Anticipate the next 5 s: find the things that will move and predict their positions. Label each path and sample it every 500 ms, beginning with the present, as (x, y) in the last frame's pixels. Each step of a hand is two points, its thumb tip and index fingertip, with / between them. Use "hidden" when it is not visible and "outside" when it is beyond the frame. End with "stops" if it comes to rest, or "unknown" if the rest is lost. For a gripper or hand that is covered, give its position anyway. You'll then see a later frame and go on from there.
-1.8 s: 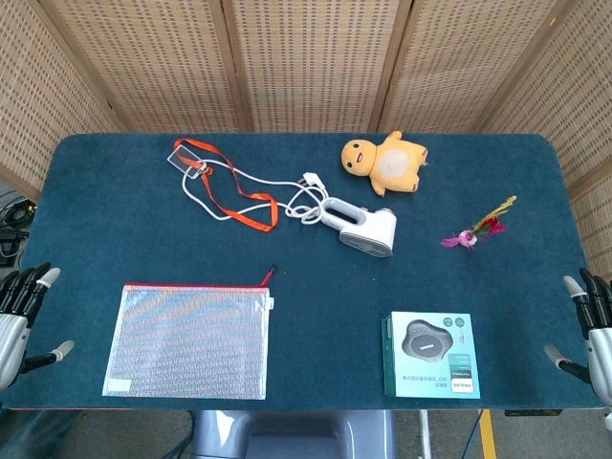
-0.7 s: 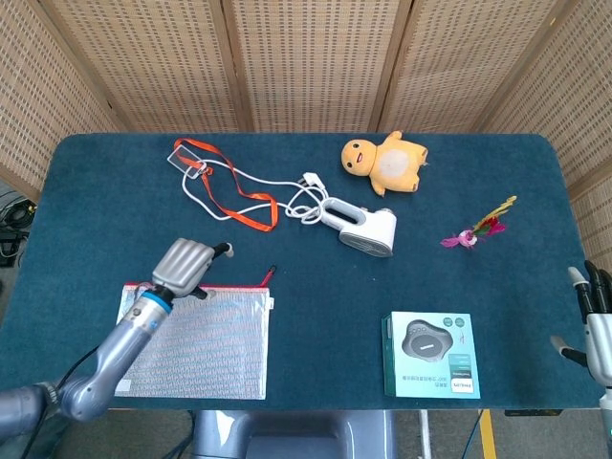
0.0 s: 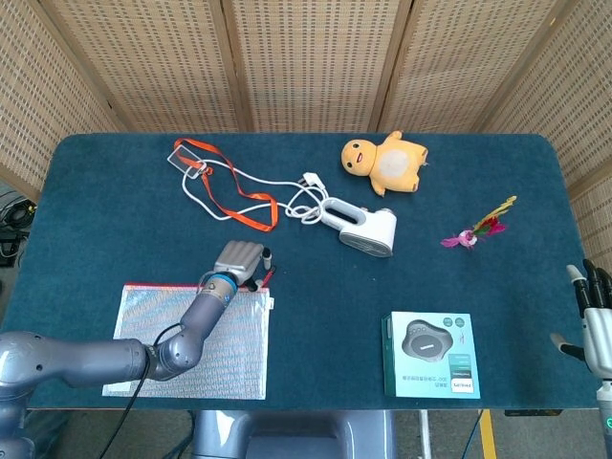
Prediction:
translucent mesh pouch with red zipper: (190, 340) (190, 340) (190, 340) (190, 340) (191, 340) (190, 341) (198, 337) (211, 328) (232, 314) (244, 304) (254, 299)
left robot hand: (261, 282)/(268, 267) (262, 284)/(269, 272) (261, 284)/(267, 271) (263, 285)/(267, 273) (273, 284)/(276, 274) (273, 286)/(275, 280) (274, 276)/(275, 271) (278, 261)/(279, 257) (284, 248)/(284, 243) (291, 238)/(291, 232) (297, 235)/(297, 229)
right robot hand: (552, 335)/(568, 267) (554, 335)/(570, 266) (553, 335)/(569, 267) (552, 336)/(568, 267) (552, 337)/(568, 268) (551, 337)/(567, 268) (545, 335)/(560, 265) (531, 323)/(539, 253) (461, 303)/(456, 236) (391, 299)/(389, 243) (361, 284)/(361, 244)

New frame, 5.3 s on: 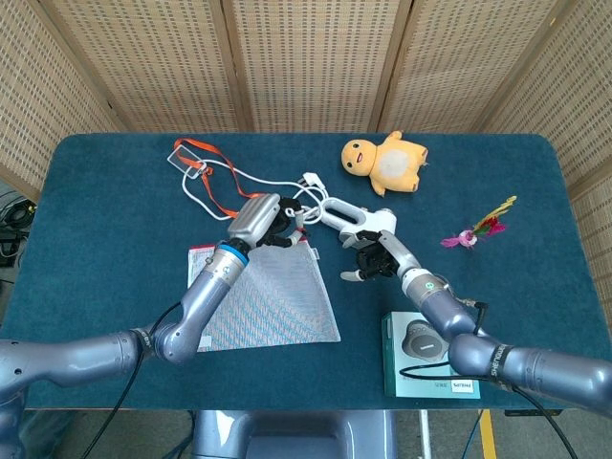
translucent mesh pouch with red zipper: (259, 296) (262, 294) (266, 294) (271, 290) (274, 290) (277, 285) (283, 279) (289, 271) (299, 255) (312, 238) (322, 228)
left robot hand: (300, 233)/(300, 228) (303, 233)/(303, 228) (306, 234)/(306, 228) (305, 234)/(306, 229) (304, 234)/(305, 229) (294, 233)/(296, 227) (278, 229)/(280, 222) (260, 222)/(262, 216) (237, 213)/(239, 207) (219, 204)/(220, 199) (206, 198)/(206, 192)
right robot hand: (342, 275)/(344, 245) (323, 273)/(328, 243) (310, 265)/(318, 243) (315, 251)/(319, 239) (316, 249)/(319, 240) (320, 244)/(322, 236) (325, 238)/(328, 229) (336, 229)/(339, 219) (357, 214)/(361, 203) (379, 200)/(385, 190) (395, 193)/(402, 184)

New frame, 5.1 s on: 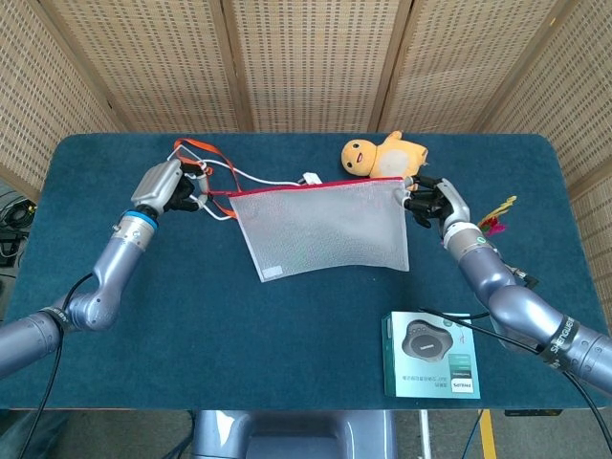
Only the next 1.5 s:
translucent mesh pouch with red zipper: (323, 227) (318, 226) (310, 229) (308, 234)
left robot hand: (205, 197)/(205, 191) (204, 205)/(203, 179) (186, 220)/(184, 156) (158, 219)/(151, 145)
right robot hand: (397, 192)/(404, 183) (393, 200)/(410, 173) (404, 223)/(432, 162) (429, 239)/(451, 168)

